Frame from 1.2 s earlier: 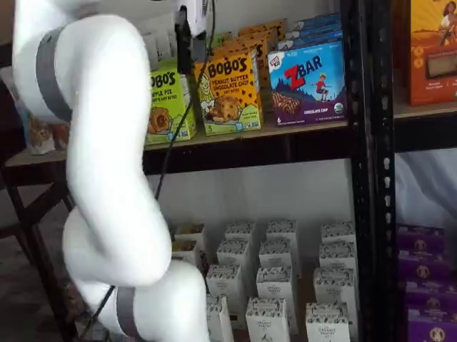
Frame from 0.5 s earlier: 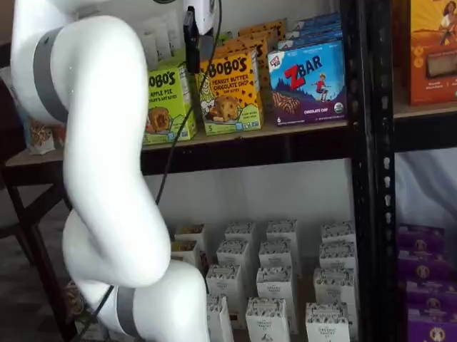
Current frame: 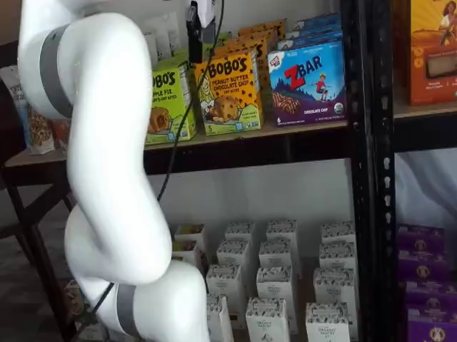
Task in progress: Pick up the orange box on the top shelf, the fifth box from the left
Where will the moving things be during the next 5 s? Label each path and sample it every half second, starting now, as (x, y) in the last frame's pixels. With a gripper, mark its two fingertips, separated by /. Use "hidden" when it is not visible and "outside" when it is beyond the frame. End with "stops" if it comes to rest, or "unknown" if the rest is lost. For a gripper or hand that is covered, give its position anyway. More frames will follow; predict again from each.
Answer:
gripper: (196, 58)/(208, 40) (211, 61)/(222, 42) (220, 63)/(229, 45) (223, 69)/(232, 52) (226, 74)/(234, 57) (227, 77)/(235, 62) (228, 76)/(234, 66) (227, 76)/(232, 66) (226, 76)/(231, 66) (227, 76)/(231, 67) (229, 76)/(232, 70)

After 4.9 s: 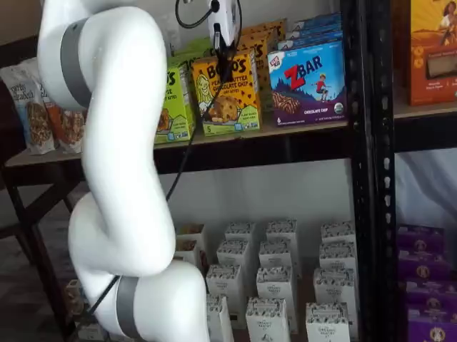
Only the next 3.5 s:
orange Bobo's peanut butter chocolate chip box: (226, 92) (225, 91) (221, 88) (212, 83) (207, 82) (204, 89) (201, 101) (199, 112)
gripper: (229, 76)/(232, 70) (228, 74)/(231, 69) (224, 70)/(227, 65) (212, 64)/(215, 59) (207, 63)/(210, 57) (204, 69)/(208, 63) (202, 84)/(207, 78) (199, 94)/(204, 87)

